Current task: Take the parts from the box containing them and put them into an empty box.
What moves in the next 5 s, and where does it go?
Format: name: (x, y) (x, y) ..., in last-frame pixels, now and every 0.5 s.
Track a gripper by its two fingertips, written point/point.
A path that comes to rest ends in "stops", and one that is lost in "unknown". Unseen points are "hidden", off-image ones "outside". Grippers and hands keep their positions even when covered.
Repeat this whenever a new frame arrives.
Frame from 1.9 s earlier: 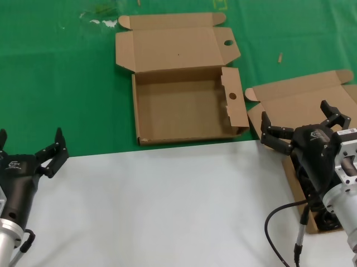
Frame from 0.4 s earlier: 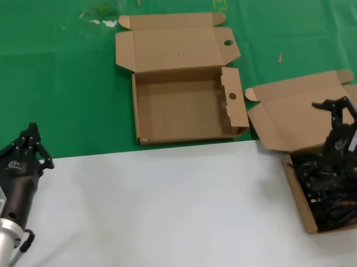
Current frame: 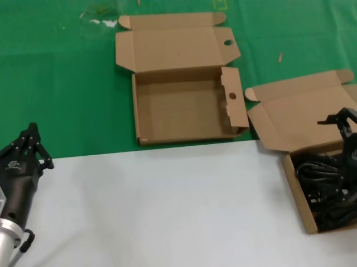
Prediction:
bundled black power cord: (331, 173) (331, 173) (330, 169) (329, 164) (326, 160) (266, 104) (192, 94) (178, 110) (177, 115) stops
robot's right gripper: (322, 188)/(321, 129) (333, 189)/(322, 138) (326, 182)/(318, 148) (323, 176)/(319, 159) (318, 165)/(316, 157) (254, 109)/(253, 101) (175, 96)/(174, 89) (166, 114)/(165, 107) (168, 114)/(166, 103) (163, 109)/(163, 80) (160, 118)/(169, 64)

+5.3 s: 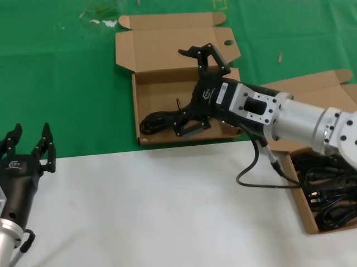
robot's left gripper: (23, 125)/(40, 124) (11, 128)/(50, 127) outside/(58, 131) outside/(60, 132) stops
robot's right gripper: (159, 115)/(179, 57) (169, 106)/(206, 53) (194, 100)/(242, 60) (230, 104)/(284, 80) (263, 115)/(319, 104) stops

